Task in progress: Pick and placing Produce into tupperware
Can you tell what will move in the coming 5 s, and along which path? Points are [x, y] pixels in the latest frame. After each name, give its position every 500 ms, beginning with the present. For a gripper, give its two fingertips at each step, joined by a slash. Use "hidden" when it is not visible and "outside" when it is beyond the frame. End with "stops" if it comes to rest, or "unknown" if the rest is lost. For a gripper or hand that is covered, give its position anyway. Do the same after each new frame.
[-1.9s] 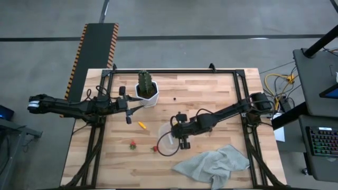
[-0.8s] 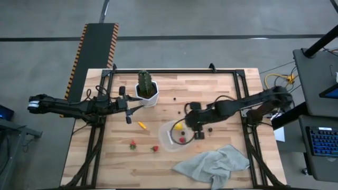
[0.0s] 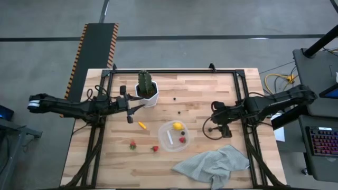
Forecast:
robot's right gripper: [213, 129]/[211, 121] [211, 132]/[210, 124] [212, 133]/[210, 125] [211, 133]/[209, 126] [211, 134]/[209, 126] [211, 134]/[210, 127] [210, 134]/[209, 127] [210, 132]/[210, 129] [210, 132]/[210, 129] [205, 130]/[204, 127] [189, 131]/[188, 127]

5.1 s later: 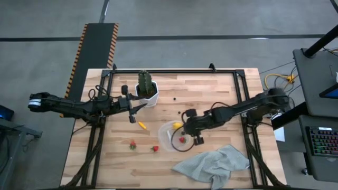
robot's right gripper: [186, 132]/[185, 128] [180, 135]/[179, 132] [180, 135]/[178, 130] [177, 113]/[177, 108] [179, 110]/[178, 105] [180, 115]/[179, 109] [180, 116]/[180, 110] [179, 117]/[179, 111] [179, 116]/[178, 112] [179, 114]/[179, 114] [179, 112]/[179, 112]

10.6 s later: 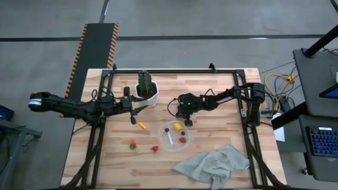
small blueberry: [178, 113] [177, 114] [177, 120] [177, 132] stops
robot's right gripper: [176, 117]/[176, 116] [175, 113]/[175, 112] [175, 121]/[174, 120] [177, 133]/[176, 132] [177, 134]/[177, 132] [177, 134]/[176, 131] [170, 108]/[170, 104] [174, 105]/[174, 99] [175, 103]/[175, 96] stops

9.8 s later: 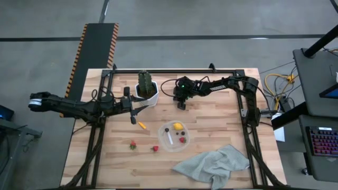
small blueberry: [174, 99] [174, 98] [174, 98] [173, 101] [173, 122] hidden hidden hidden hidden [174, 130] [174, 130]
robot's right gripper: [173, 100]/[174, 99] [173, 99]/[174, 98] [173, 99]/[173, 98] [173, 101]/[173, 101] [173, 122]/[173, 121] [173, 131]/[173, 130] [174, 133]/[174, 132] [174, 133]/[174, 131] [173, 132]/[173, 127] [195, 115]/[195, 111] [210, 122]/[209, 118]

